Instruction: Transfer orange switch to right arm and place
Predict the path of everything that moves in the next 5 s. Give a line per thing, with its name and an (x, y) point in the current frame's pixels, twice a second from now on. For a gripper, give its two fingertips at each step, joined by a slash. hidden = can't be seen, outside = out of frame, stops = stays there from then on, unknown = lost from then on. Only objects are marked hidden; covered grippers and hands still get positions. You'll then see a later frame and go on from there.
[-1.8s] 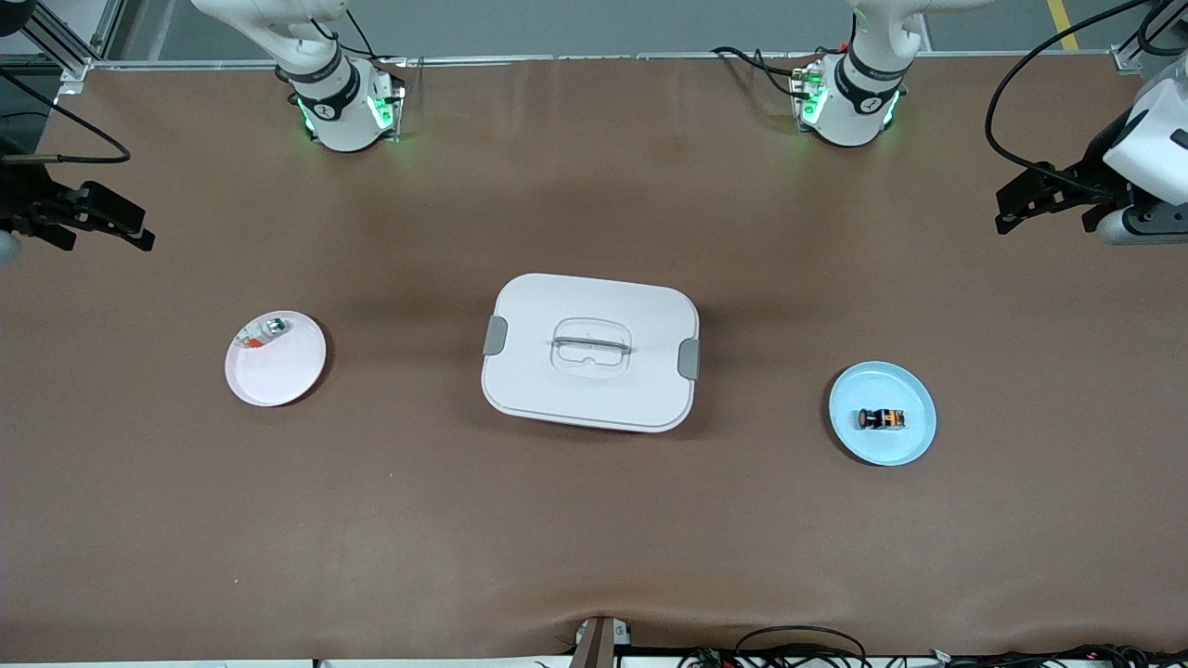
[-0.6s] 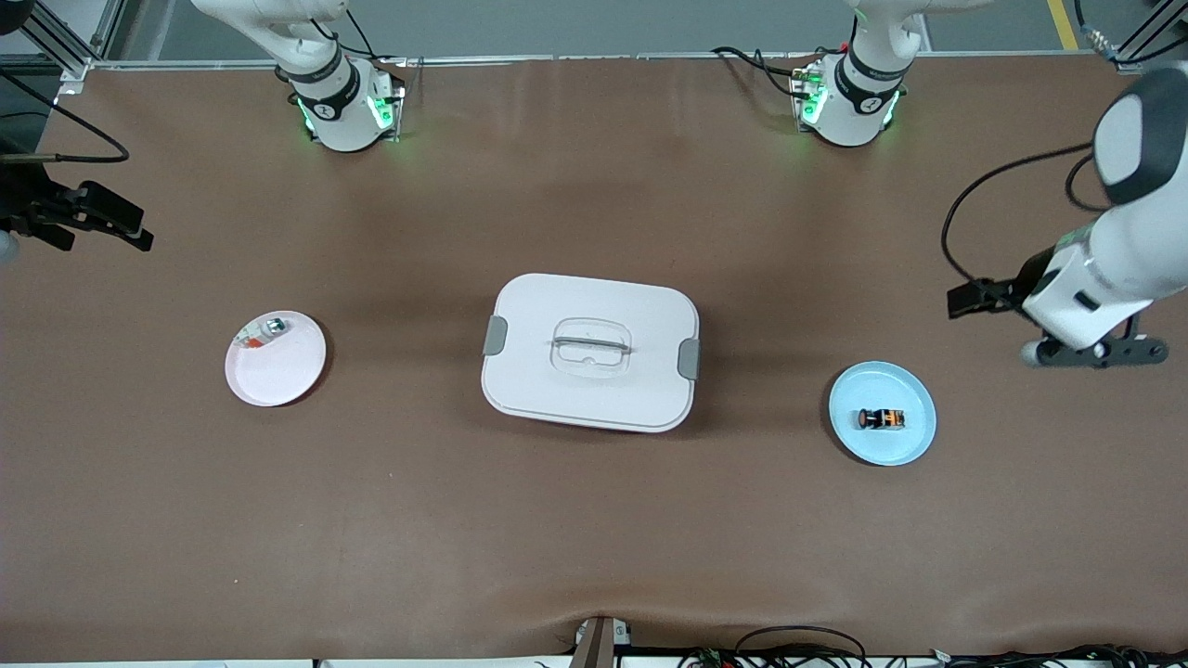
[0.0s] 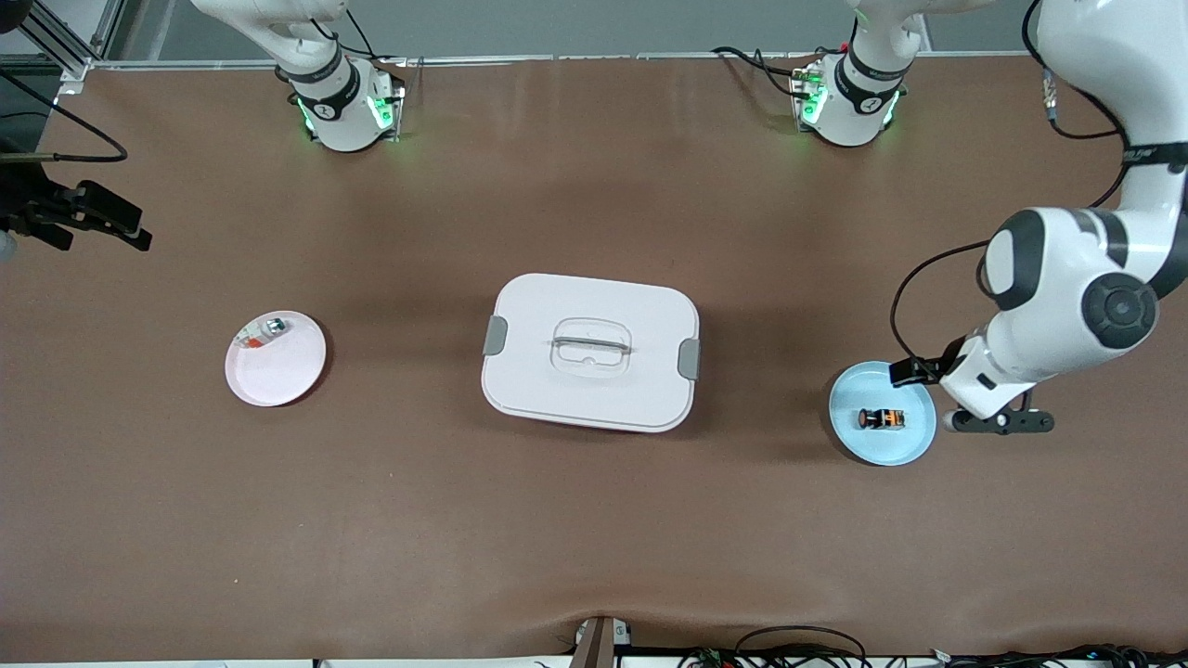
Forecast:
orange and black switch: (882, 419) (882, 419) (882, 419) (882, 419) (879, 415) (874, 407) (870, 399) (837, 383) (762, 356) (655, 319) (575, 297)
robot's left gripper: (897, 383)/(953, 383) (877, 398)/(930, 402) (873, 412)/(923, 415) (865, 416)/(914, 421) (860, 422)/(903, 425) (862, 423)/(899, 427) (860, 411)/(901, 412) (828, 390)/(869, 381) (756, 369)/(792, 347) (643, 325)/(670, 290) (559, 324)/(575, 282)
robot's right gripper: (73, 243)/(146, 244) (71, 243)/(144, 243) (71, 242)/(144, 243) (71, 242)/(144, 243) (71, 243)/(143, 243) (70, 243)/(143, 243) (68, 243)/(141, 244) (63, 248)/(136, 250) (55, 249)/(127, 252) (96, 242)/(164, 241) (200, 261)/(246, 253)

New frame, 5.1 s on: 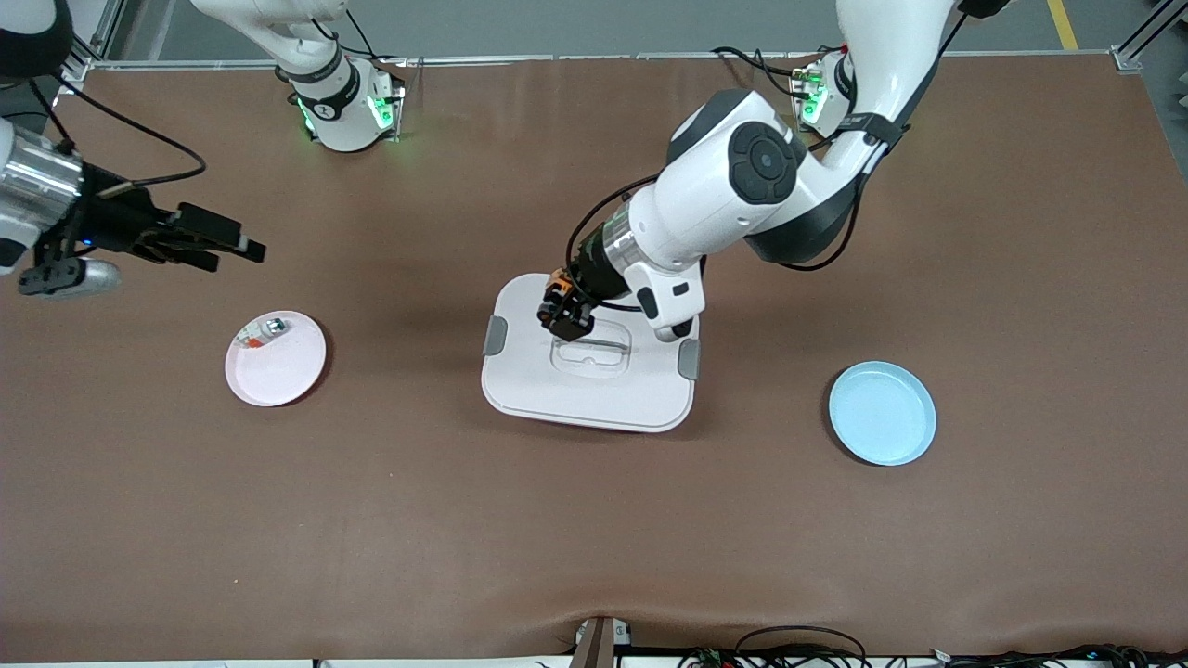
orange and black switch: (559, 293) (527, 295) (513, 287) (504, 283) (499, 280) (497, 280) (495, 279) (491, 282) (479, 289) (467, 297) (442, 304)
robot's left gripper: (547, 324)/(561, 282) (520, 329)/(528, 284) (507, 318)/(514, 272) (497, 320)/(503, 276) (488, 313)/(495, 269) (487, 313)/(494, 269) (483, 315)/(490, 271) (483, 315)/(490, 271) (483, 316)/(490, 271) (483, 323)/(495, 266) (533, 373)/(540, 310)
robot's right gripper: (223, 265)/(266, 256) (331, 284)/(368, 271) (426, 280)/(460, 266) (463, 281)/(498, 270) (481, 292)/(516, 284) (482, 291)/(518, 284) (484, 284)/(519, 276) (486, 289)/(514, 283) (492, 293)/(509, 286) (482, 287)/(498, 280) (451, 298)/(468, 288)

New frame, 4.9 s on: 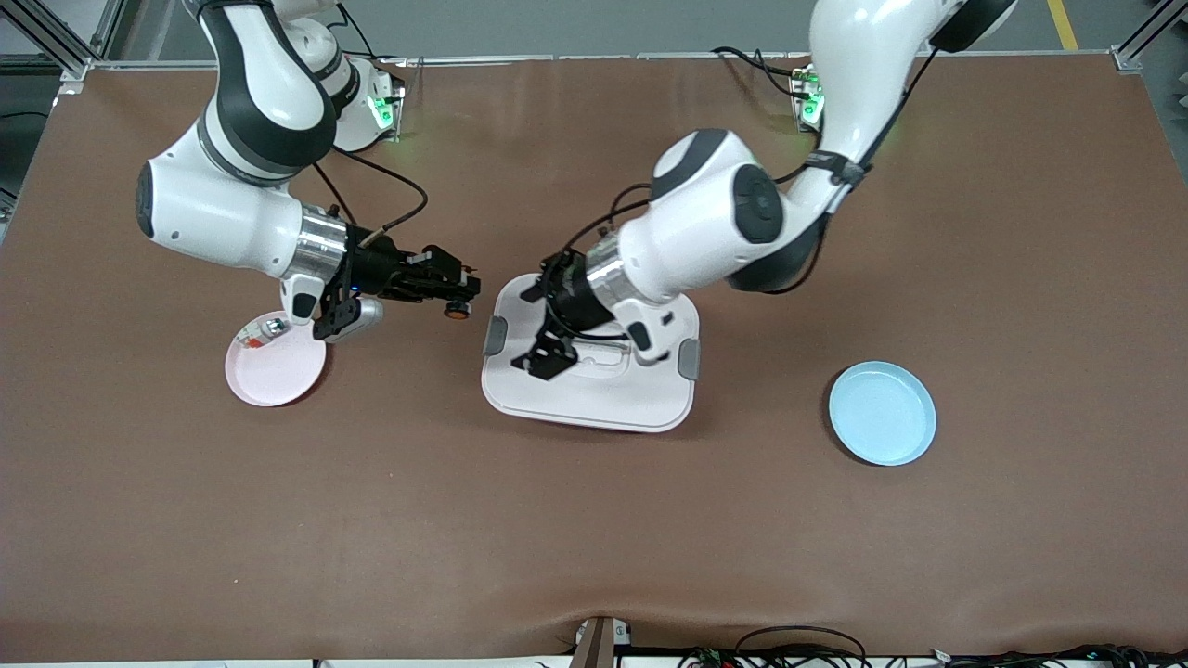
orange and black switch: (457, 302) (381, 311) (312, 319) (273, 327) (253, 340) (250, 352) (263, 361) (273, 367) stops
robot's left gripper: (515, 362)/(523, 300) (642, 409)/(655, 347) (806, 444)/(834, 389) (940, 422)/(993, 383) (1045, 389)/(1116, 364) (1068, 353)/(1151, 335) (1069, 300)/(1151, 288) (1035, 266)/(1117, 258) (1028, 266)/(1110, 259) stops
robot's right gripper: (463, 294)/(480, 286) (381, 312)/(399, 295) (295, 325)/(310, 303) (259, 333)/(272, 309) (238, 357)/(249, 333) (236, 369)/(244, 348) (256, 377)/(262, 357) (266, 378)/(271, 359) (265, 380)/(272, 358) (250, 392)/(263, 347) (210, 380)/(226, 331)

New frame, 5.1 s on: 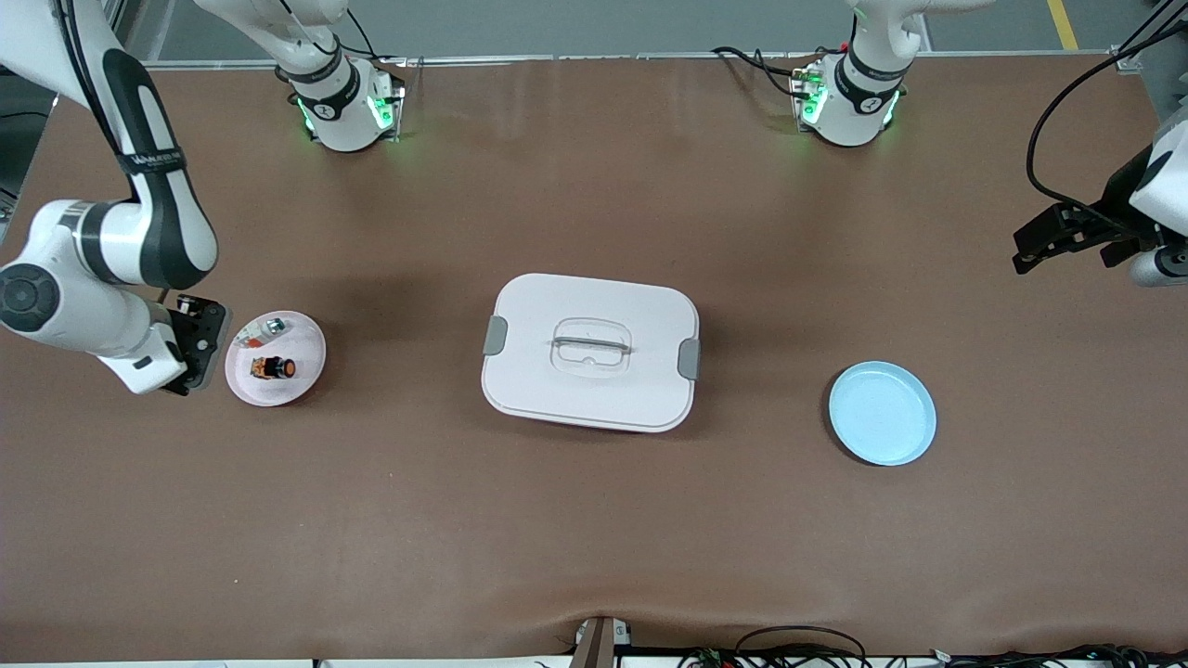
robot's left gripper: (1020, 267)/(1101, 261) (1019, 267)/(1100, 261) (1016, 269)/(1097, 263) (1012, 272)/(1092, 266) (1012, 272)/(1092, 267) (1013, 272)/(1094, 266) (1014, 271)/(1095, 265) (1015, 270)/(1097, 264) (1019, 260)/(1101, 254) (1001, 245)/(1080, 241) (1001, 245)/(1078, 241)
robot's right gripper: (200, 377)/(217, 327) (172, 344)/(207, 297) (134, 312)/(183, 271) (128, 283)/(185, 255) (156, 276)/(220, 262) (135, 275)/(201, 267) (95, 269)/(165, 270) (84, 267)/(155, 269) (69, 262)/(140, 266) (56, 251)/(129, 254) (59, 242)/(131, 245)

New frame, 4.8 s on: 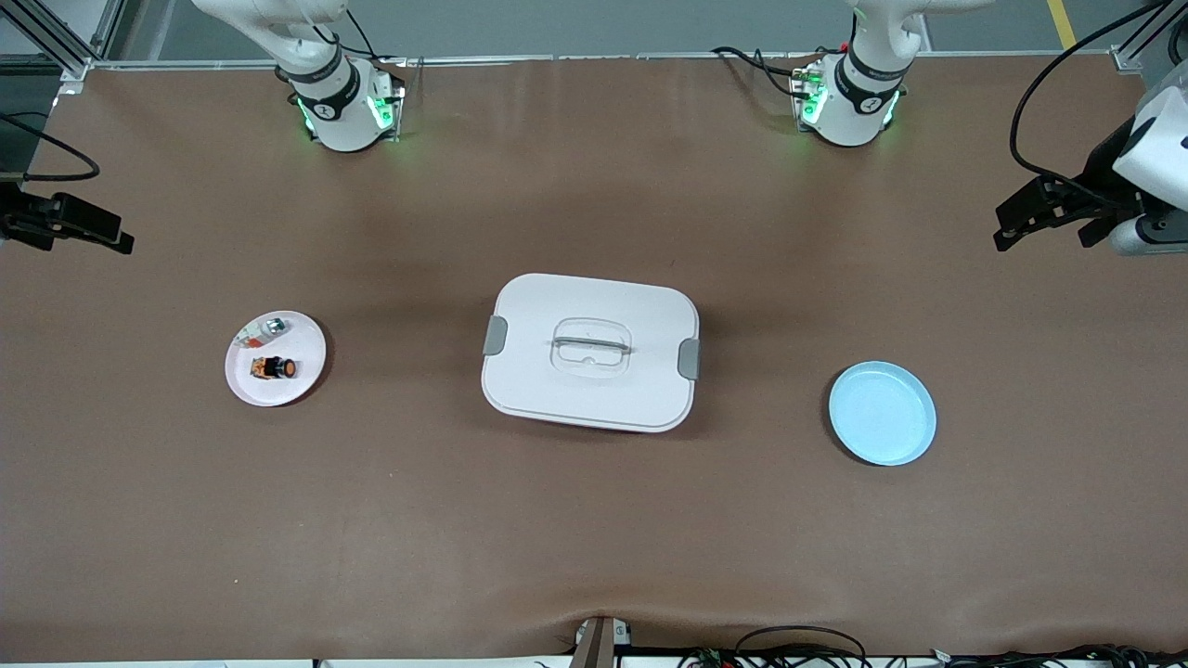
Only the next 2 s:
robot's right gripper: (55, 243)/(128, 246) (56, 234)/(130, 237) (74, 226)/(147, 226) stops

